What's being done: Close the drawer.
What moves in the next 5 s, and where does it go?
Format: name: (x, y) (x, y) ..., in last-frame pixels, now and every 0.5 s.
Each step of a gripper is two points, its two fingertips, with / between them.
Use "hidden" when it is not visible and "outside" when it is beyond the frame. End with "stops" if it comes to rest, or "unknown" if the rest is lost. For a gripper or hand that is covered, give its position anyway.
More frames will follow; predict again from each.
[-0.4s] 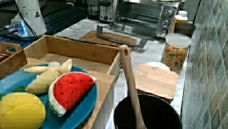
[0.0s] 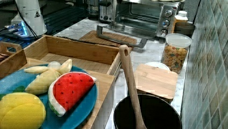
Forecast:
wooden drawer with black handle: (74, 61) (74, 61) (74, 61) (74, 61) (74, 61) (74, 61) (73, 63) (72, 64) (68, 69) (60, 81) (53, 91)
robot gripper: outside outside (107, 22)/(108, 22) (104, 26)/(106, 26) (101, 33)/(102, 32) (97, 38)/(99, 37) (94, 42)/(96, 42) (92, 46)/(93, 46) (86, 52)/(88, 52) (78, 61)/(80, 60) (73, 69)/(75, 69)

